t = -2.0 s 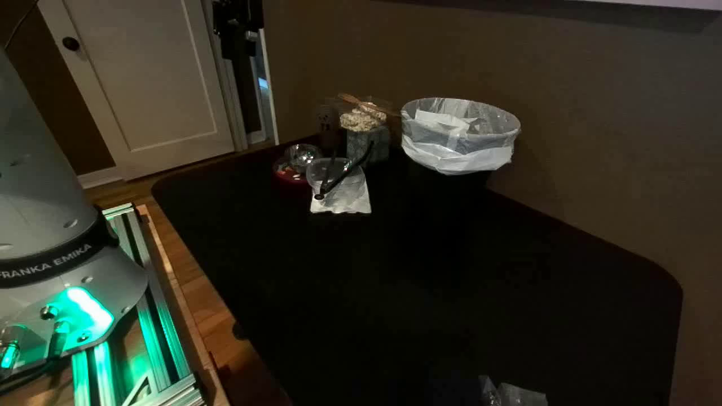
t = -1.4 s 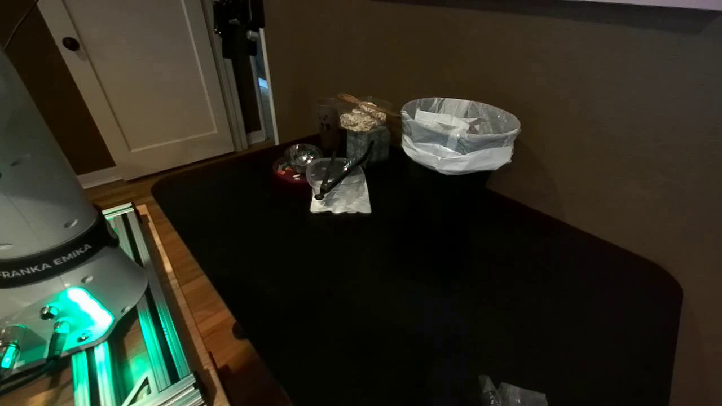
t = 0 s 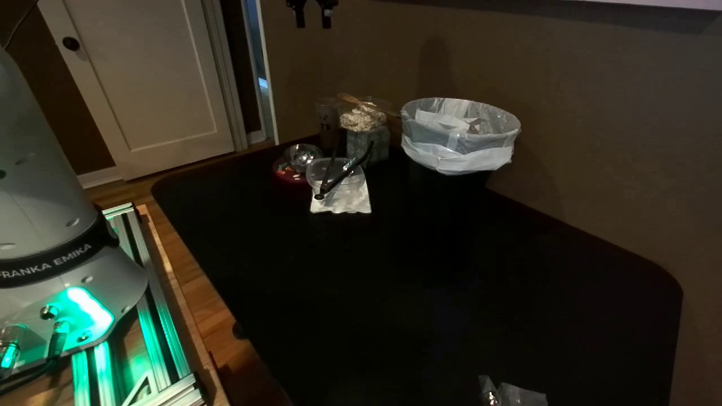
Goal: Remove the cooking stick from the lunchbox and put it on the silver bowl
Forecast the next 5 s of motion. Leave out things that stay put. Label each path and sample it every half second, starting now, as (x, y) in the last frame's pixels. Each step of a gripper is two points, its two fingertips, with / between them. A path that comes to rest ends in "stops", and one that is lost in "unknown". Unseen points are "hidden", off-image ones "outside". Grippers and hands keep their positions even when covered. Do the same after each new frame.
gripper: (329, 27)/(305, 27) (333, 33)/(302, 30) (347, 59)/(317, 55) (347, 56)/(318, 52) (354, 52)/(325, 51) (364, 63)/(336, 64) (364, 81)/(338, 82) (371, 86)/(347, 89) (378, 98)/(354, 103) (372, 101)/(354, 105) (366, 107)/(361, 108)

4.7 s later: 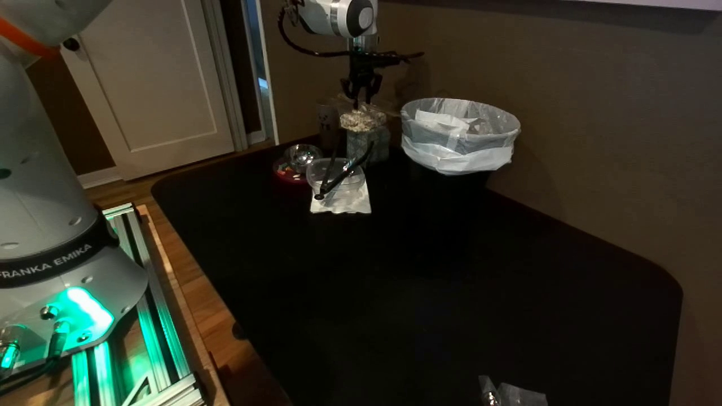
wooden cooking spoon: (367, 106) (366, 105) (352, 94) (335, 80) (311, 91) (300, 110) (311, 127) (306, 132) (304, 140) (307, 148) (305, 150)
gripper: (369, 105)/(357, 108) (366, 106)/(362, 107) (353, 95)/(349, 95) (335, 82)/(330, 82) (310, 93)/(305, 93) (301, 110)/(296, 109) (312, 128)/(307, 127) (307, 130)/(302, 129) (307, 137)/(303, 137) stops

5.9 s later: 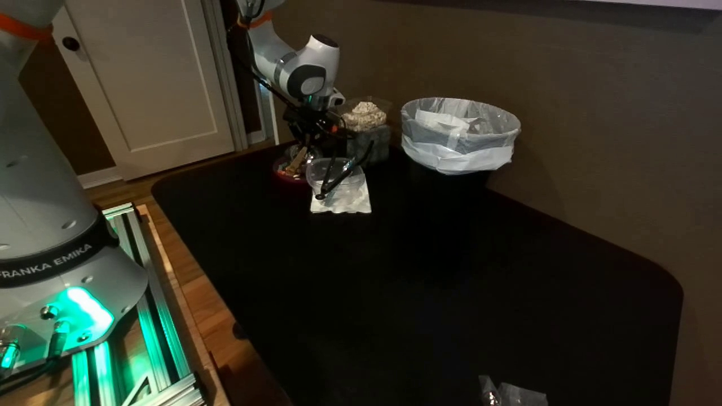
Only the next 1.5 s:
gripper: (309, 151)/(304, 149) (311, 152)/(297, 147) (318, 137)/(292, 129) (320, 125)/(293, 121)

